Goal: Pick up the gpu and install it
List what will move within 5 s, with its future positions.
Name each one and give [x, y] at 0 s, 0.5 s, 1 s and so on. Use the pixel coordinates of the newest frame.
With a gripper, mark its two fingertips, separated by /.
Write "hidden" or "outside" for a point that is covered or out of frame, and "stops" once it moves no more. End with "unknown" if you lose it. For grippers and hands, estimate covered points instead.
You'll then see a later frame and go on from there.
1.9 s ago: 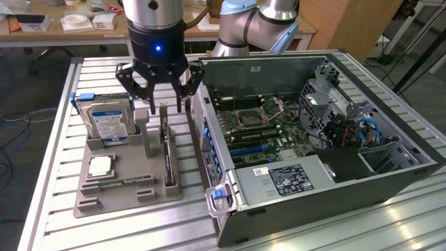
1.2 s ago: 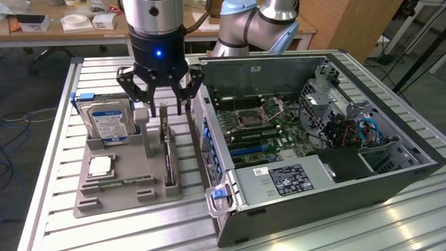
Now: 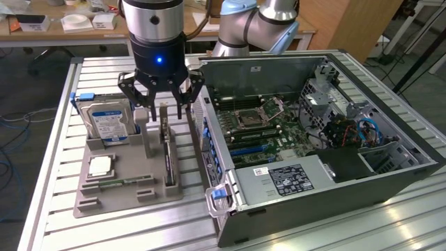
gripper: [178, 117]/[156, 118] [178, 118]/[156, 120] [179, 120]/[156, 121] [179, 121]/[156, 123] [179, 123]/[157, 124] [179, 124]/[157, 126] [179, 126]/[157, 127] [179, 128]/[157, 130] [180, 132]/[158, 134] [180, 135]/[158, 137] [181, 138]/[159, 140]

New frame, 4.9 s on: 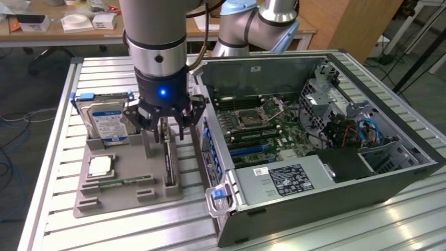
gripper: [181, 138]/[159, 140] [181, 140]/[159, 142] [180, 142]/[158, 144] [178, 145]/[157, 147] [178, 147]/[157, 149] [178, 149]/[157, 151] [178, 151]/[157, 153] [177, 153]/[156, 155] stops

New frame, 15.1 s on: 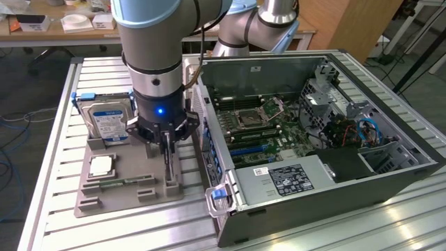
graphics card: [168, 149] [167, 146] [167, 142] [166, 139] [165, 135] [165, 133] [164, 130] [164, 126] [163, 121] [163, 116] [162, 111]
gripper: [172, 151]/[164, 152] [172, 148]/[164, 149] [171, 145]/[163, 146] [170, 141]/[161, 142] [169, 137]/[160, 138] [168, 134]/[160, 135] [168, 131]/[159, 132] [168, 127]/[159, 127] [167, 122]/[158, 122] [167, 117]/[157, 117] [166, 111]/[156, 111]

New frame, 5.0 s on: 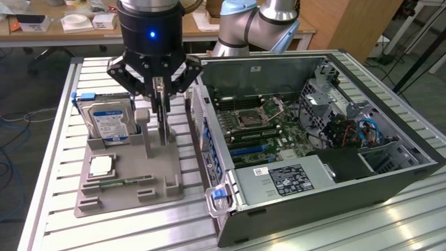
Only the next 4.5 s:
graphics card: [162, 111] [161, 105] [160, 99] [160, 96] [160, 96] [162, 96] [164, 95] [167, 95] [169, 95] [172, 94]
gripper: [166, 111]/[156, 111] [166, 105]/[156, 105] [165, 99]/[155, 99] [165, 94]/[154, 95] [165, 94]/[154, 95] [166, 94]/[156, 95] [169, 94]/[158, 95] [171, 94]/[161, 94] [174, 94]/[164, 94] [176, 93]/[166, 94]

